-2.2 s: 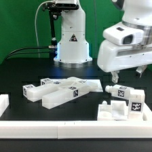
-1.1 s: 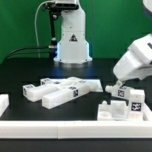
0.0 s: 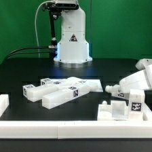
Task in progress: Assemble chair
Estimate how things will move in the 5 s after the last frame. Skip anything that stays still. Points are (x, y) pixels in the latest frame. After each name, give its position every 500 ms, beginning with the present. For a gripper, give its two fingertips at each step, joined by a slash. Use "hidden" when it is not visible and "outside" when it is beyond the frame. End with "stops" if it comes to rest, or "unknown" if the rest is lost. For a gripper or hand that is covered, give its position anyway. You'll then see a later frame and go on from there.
white chair leg: (120, 92) (120, 91) (115, 82) (108, 66) (114, 59) (117, 62) (113, 69) (113, 74) (115, 79) (112, 87) (109, 95)
gripper: (121, 92)/(132, 90) (119, 92)/(131, 91) (120, 84)/(126, 84) (106, 62)/(114, 62) (113, 58)/(123, 58) (112, 55)/(123, 56) (111, 66)/(122, 67) (86, 71)/(97, 71) (111, 71)/(123, 70) (107, 81)/(119, 80) (103, 90)/(115, 89)

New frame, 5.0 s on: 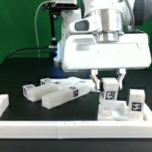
white chair leg: (109, 95) (106, 100) (105, 100) (105, 100) (107, 101) (106, 102) stops
gripper: (103, 90)/(115, 89) (99, 96)/(111, 96) (96, 96)/(116, 96) (94, 93)/(121, 90) (98, 95)/(121, 92) (110, 94)/(111, 94) (110, 94)/(110, 94) (99, 94)/(117, 92) (77, 87)/(105, 84) (84, 93)/(113, 90) (91, 99)/(119, 97)

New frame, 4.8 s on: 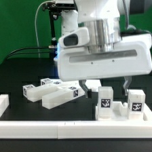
white chair leg: (105, 103) (107, 103) (107, 102) (109, 102) (110, 103) (110, 103) (110, 103) (111, 103) (110, 103) (109, 103) (111, 104)
white chair seat with leg: (121, 112) (122, 112) (123, 111) (125, 111) stops
gripper: (92, 98)/(121, 96) (92, 98)/(122, 95) (101, 96)/(114, 95) (104, 95)/(116, 96) (106, 95)/(120, 98) (98, 97)/(127, 96) (97, 99)/(123, 94) (104, 98)/(116, 96) (107, 96)/(118, 98) (109, 96)/(117, 99) (93, 96)/(121, 98)

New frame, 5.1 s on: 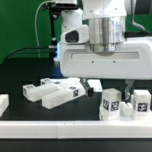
gripper: (93, 97)/(122, 98) (98, 98)/(127, 96) (106, 97)/(119, 97) (110, 96)/(120, 99) (112, 95)/(119, 99) (100, 96)/(127, 100) (98, 98)/(128, 99) (106, 98)/(119, 100) (112, 97)/(120, 101) (115, 98)/(118, 102) (115, 98)/(115, 102)

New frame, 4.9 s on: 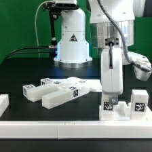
gripper: (115, 98)/(114, 102) (116, 88)/(120, 96) (120, 86)/(125, 95) (116, 79)/(132, 85) (110, 79)/(134, 83) (99, 84)/(126, 83) (92, 91)/(119, 92) (91, 106)/(117, 108) (88, 114)/(114, 117) (96, 115)/(105, 116) (99, 116)/(101, 116)

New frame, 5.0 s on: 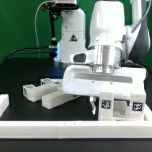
white chair leg: (106, 103) (103, 96) (100, 89) (98, 90) (99, 98) (101, 104) (95, 109) (100, 113) (102, 113) (103, 114) (100, 114)
white chair seat with leg: (122, 111) (118, 102) (115, 93) (113, 89) (112, 89) (113, 91) (110, 96) (114, 100) (115, 100) (116, 100) (115, 100)
gripper: (99, 116)/(101, 116) (88, 102)/(89, 102) (90, 89)/(92, 89) (90, 89)/(91, 89) (90, 83)/(91, 83) (90, 87)/(92, 87) (89, 91)/(90, 91) (93, 94)/(94, 94) (97, 95)/(98, 95) (98, 96)/(99, 96) (89, 96)/(106, 96)

